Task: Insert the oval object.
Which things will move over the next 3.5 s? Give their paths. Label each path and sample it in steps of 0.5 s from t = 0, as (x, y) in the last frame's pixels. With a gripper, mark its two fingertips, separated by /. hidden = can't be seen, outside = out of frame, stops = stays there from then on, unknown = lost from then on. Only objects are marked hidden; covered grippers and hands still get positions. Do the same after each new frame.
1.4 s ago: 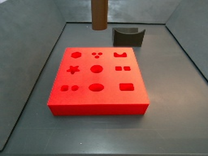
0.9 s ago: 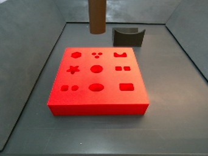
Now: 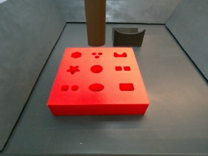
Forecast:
brown oval peg: (96, 13) (99, 25) (98, 30) (98, 39) (99, 49) (98, 55) (98, 60) (97, 66)
robot gripper: outside (85, 5)/(111, 6) (84, 12)/(110, 14) (86, 25)/(110, 28) (87, 38)/(110, 41) (87, 45)/(109, 49) (87, 51)/(108, 55) (87, 57)/(106, 61)

